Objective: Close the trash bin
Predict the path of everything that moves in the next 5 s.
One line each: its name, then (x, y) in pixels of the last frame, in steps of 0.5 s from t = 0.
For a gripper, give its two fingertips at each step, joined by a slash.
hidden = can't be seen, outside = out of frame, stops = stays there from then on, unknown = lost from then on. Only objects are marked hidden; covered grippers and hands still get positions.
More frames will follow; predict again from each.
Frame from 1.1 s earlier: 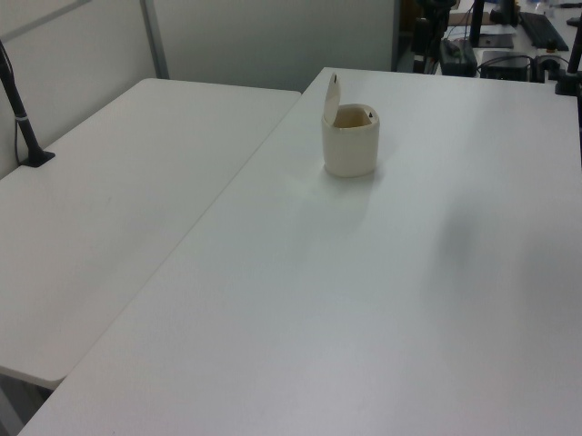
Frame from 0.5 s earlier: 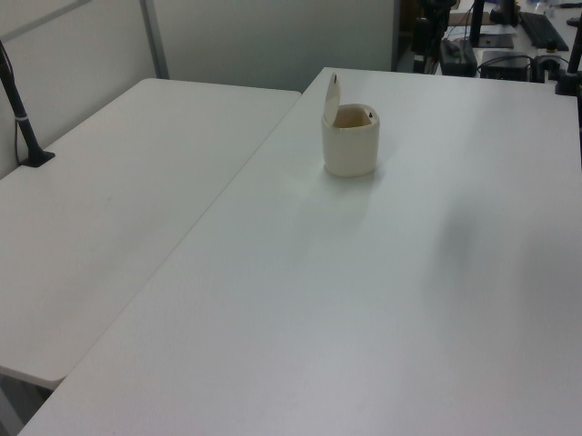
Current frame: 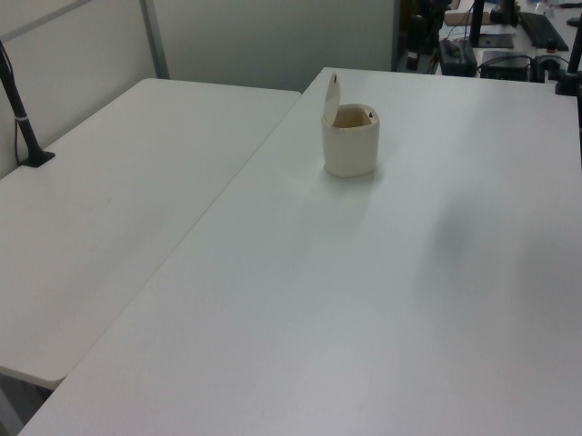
white trash bin lid: (332, 100) (332, 100) (332, 100) (332, 100) (332, 100) (334, 100) (339, 102) (346, 107) (350, 115) stops
gripper: (425, 55)/(411, 69) (387, 59)/(367, 63) (335, 59)/(335, 58) (323, 68)/(322, 67) (328, 68)/(328, 68) (331, 72)/(331, 72) (337, 78)/(336, 78) (355, 95)/(355, 95) (363, 113)/(362, 113) (367, 105)/(367, 105) (396, 66)/(391, 67)

